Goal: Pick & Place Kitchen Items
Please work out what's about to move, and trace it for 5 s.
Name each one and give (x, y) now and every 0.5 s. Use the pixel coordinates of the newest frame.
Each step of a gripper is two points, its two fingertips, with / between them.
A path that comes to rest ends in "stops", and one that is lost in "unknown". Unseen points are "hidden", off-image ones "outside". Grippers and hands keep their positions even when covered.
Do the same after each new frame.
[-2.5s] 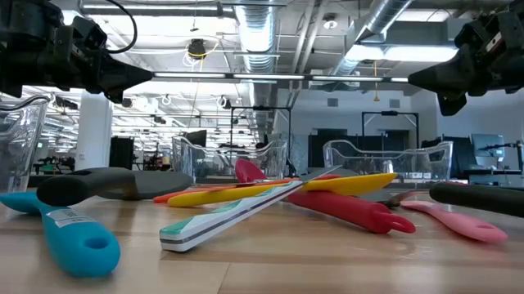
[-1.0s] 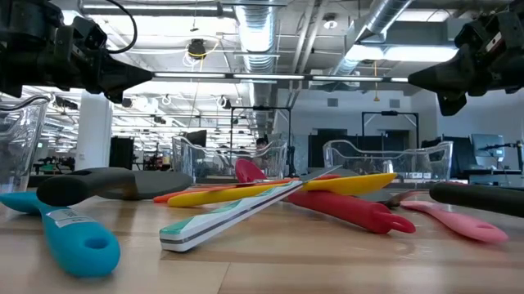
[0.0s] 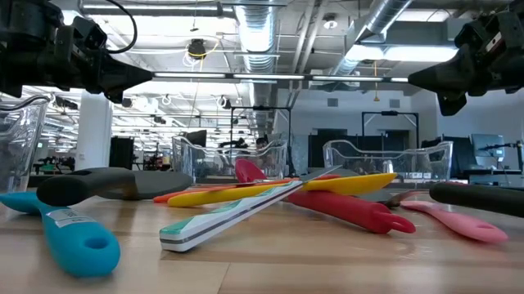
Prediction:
robot's right gripper: (408, 80)/(408, 80) (408, 80)/(408, 80) (408, 80)/(408, 80) (408, 80)/(408, 80) (408, 80)/(408, 80) (408, 80)/(408, 80) (408, 80)/(408, 80) (408, 80)/(408, 80) (407, 73)/(407, 73) (407, 60)/(407, 60) (400, 55)/(400, 55)

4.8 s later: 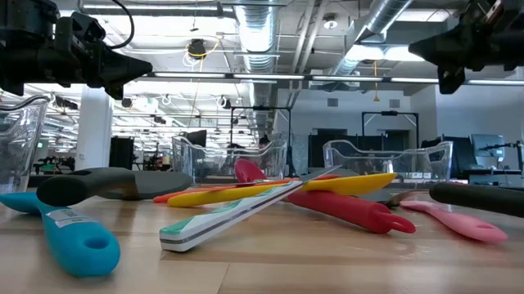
robot's left gripper: (153, 69)/(153, 68) (153, 69)/(153, 69) (154, 70)/(153, 70) (156, 81)/(156, 80) stops
robot's right gripper: (408, 50)/(408, 50) (386, 50)/(386, 50) (372, 41)/(372, 41) (376, 27)/(376, 28) (398, 50)/(398, 50) (411, 79)/(411, 79) (392, 65)/(392, 65) (406, 114)/(415, 123) (428, 159)/(449, 170) (438, 160)/(457, 171) (459, 160)/(473, 171)

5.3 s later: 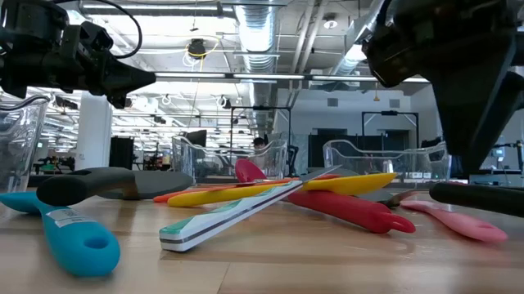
black spatula with red-accented handle: (434, 193) (434, 193) (432, 193) (420, 189) (414, 169) (410, 143) (397, 108) (379, 71) (377, 58) (382, 63) (393, 94)
robot's right gripper: (450, 156)/(464, 170) (470, 165)/(483, 178) (514, 233)/(521, 235) (507, 222)/(510, 223) (514, 214)/(516, 215) (472, 134)/(477, 136) (436, 100)/(440, 103) (405, 43)/(409, 46) (402, 47)/(405, 47) (414, 54)/(416, 54) (431, 80)/(432, 79)

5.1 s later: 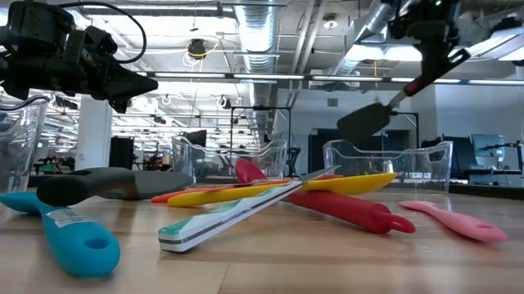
black spatula with red-accented handle: (395, 100) (386, 129) (387, 143) (390, 154) (391, 160) stops
clear plastic bin: (388, 167) (388, 167) (382, 167) (379, 167) stops
robot's right gripper: (424, 84)/(426, 84) (410, 110)/(411, 110) (412, 129)/(413, 129) (411, 137)/(414, 136) (421, 113)/(427, 109) (418, 76)/(421, 78) (392, 56)/(393, 60) (371, 48)/(372, 47) (367, 85)/(368, 82) (385, 132)/(384, 128) (347, 134)/(347, 131)

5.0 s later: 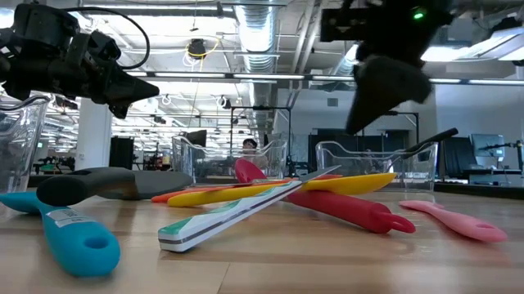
robot's left gripper: (160, 92)/(160, 91) (160, 90)/(160, 90) (160, 89)/(160, 89) (155, 57)/(155, 56) (178, 39)/(178, 39) (217, 36)/(216, 36) (230, 42)/(230, 42) (264, 59)/(264, 59) (292, 54)/(292, 53) (301, 68)/(301, 68) (300, 52)/(300, 51)
robot's right gripper: (347, 134)/(347, 131) (319, 126)/(315, 125) (279, 70)/(276, 73) (288, 75)/(286, 76) (298, 75)/(298, 75) (317, 83)/(317, 83) (346, 92)/(346, 92) (337, 40)/(337, 40) (356, 39)/(356, 39) (362, 39)/(362, 39) (360, 38)/(360, 38)

